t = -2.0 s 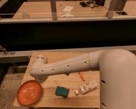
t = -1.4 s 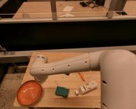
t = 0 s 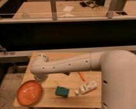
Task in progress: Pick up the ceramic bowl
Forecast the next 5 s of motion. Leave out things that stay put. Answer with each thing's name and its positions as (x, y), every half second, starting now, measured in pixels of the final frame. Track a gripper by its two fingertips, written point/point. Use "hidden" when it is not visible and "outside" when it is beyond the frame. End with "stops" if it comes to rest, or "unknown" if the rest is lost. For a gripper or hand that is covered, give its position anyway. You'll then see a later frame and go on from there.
robot's right gripper: (46, 80)/(38, 87) (47, 80)/(37, 87) (47, 79)/(35, 89) (46, 80)/(34, 89) (46, 80)/(34, 89) (45, 80)/(33, 90) (45, 80)/(33, 89) (45, 80)/(33, 89) (45, 80)/(33, 89) (46, 79)/(34, 88) (46, 79)/(34, 87)

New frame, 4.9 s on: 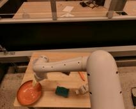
orange ceramic bowl: (30, 93) (30, 93) (30, 93) (30, 93) (30, 93) (30, 93) (30, 92) (30, 89) (31, 86) (32, 85) (32, 85)
robot's right gripper: (46, 79)/(34, 87) (46, 78)/(34, 86) (46, 78)/(34, 85) (46, 78)/(34, 85) (45, 77)/(35, 84) (45, 77)/(35, 84) (44, 78)/(35, 84) (41, 78)/(38, 81) (41, 77)/(39, 78) (41, 76)/(40, 76) (41, 76)/(40, 76)

